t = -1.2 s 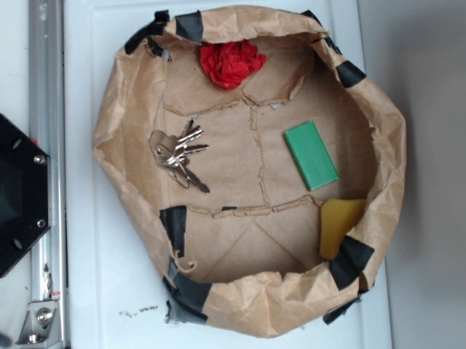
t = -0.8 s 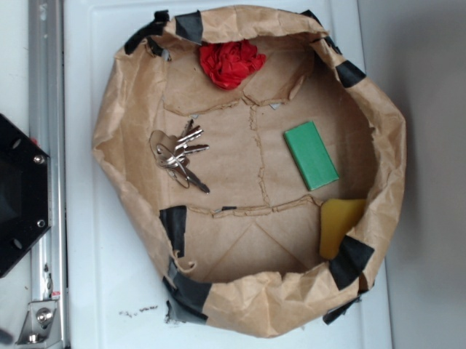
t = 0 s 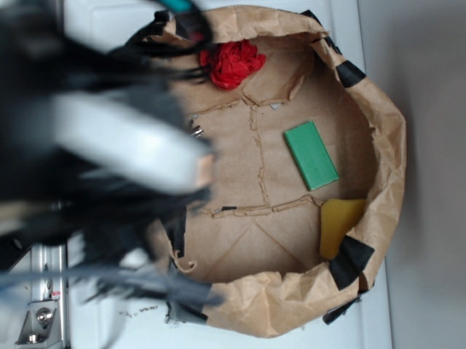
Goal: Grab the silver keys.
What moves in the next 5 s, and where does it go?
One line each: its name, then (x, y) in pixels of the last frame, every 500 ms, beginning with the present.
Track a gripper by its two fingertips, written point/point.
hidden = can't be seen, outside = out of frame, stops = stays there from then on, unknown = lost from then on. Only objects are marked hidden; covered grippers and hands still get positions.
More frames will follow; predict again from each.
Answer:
robot's right gripper: (144, 131)/(129, 229) (197, 84)/(187, 165) (191, 109)/(175, 175) (188, 114)/(172, 178) (189, 114)/(173, 178) (198, 126)/(180, 185) (194, 142)/(185, 174) (190, 145)/(185, 164) (190, 127)/(176, 175) (196, 124)/(175, 185) (203, 137)/(179, 192)

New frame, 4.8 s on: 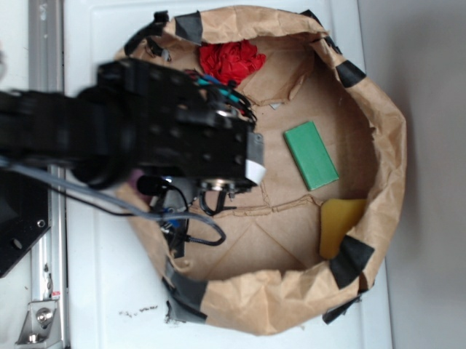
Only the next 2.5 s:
robot's right gripper: (202, 134)/(178, 190) (196, 145)/(177, 189) (181, 159)/(172, 177) (176, 162)/(169, 178) (175, 149)/(169, 166) (170, 116)/(165, 136)

